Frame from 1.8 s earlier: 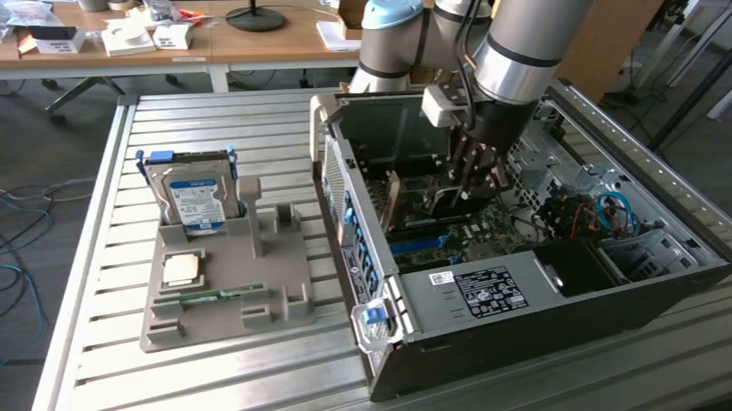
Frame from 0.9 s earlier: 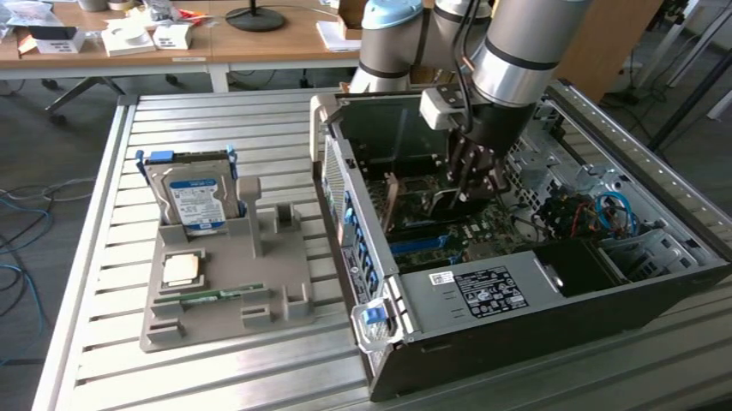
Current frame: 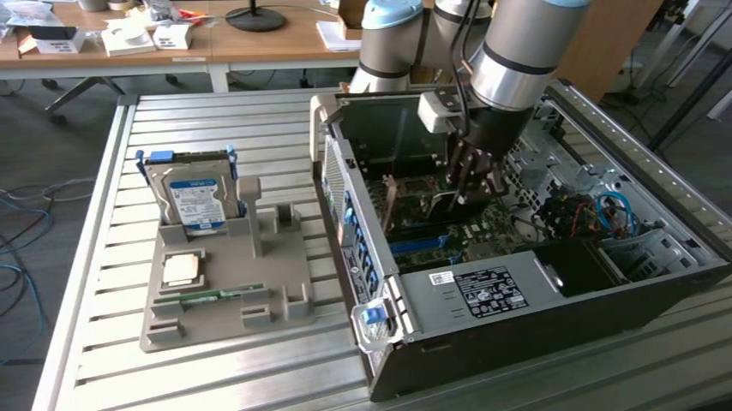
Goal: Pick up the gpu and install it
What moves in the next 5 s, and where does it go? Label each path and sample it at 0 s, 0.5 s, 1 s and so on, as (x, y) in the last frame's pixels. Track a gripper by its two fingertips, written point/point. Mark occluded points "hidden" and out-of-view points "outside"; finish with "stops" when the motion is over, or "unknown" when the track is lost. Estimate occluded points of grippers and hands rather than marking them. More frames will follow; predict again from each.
gripper: (452, 197)/(457, 206) (452, 199)/(456, 208) (451, 200)/(455, 209) (449, 202)/(454, 211) (447, 204)/(452, 213) (445, 205)/(450, 214) (443, 206)/(448, 215) stops

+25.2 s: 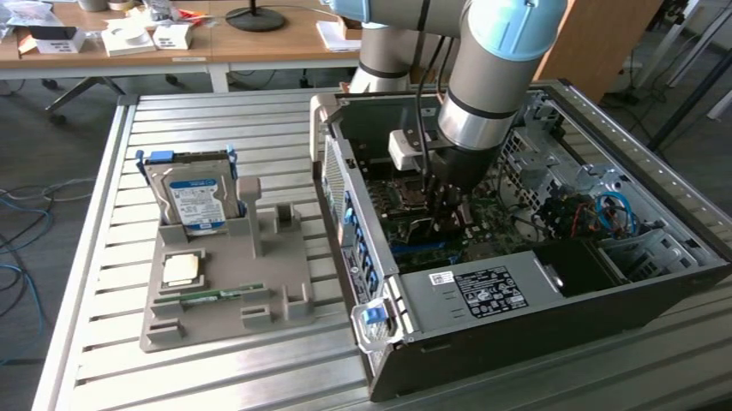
gripper: (431, 222)/(435, 231) (430, 222)/(434, 231) (430, 222)/(434, 231) (430, 222)/(434, 231) (430, 220)/(435, 233) (430, 219)/(436, 232) (432, 214)/(437, 227) (434, 206)/(440, 219) (437, 199)/(443, 212) (439, 193)/(445, 206) (440, 188)/(447, 201)

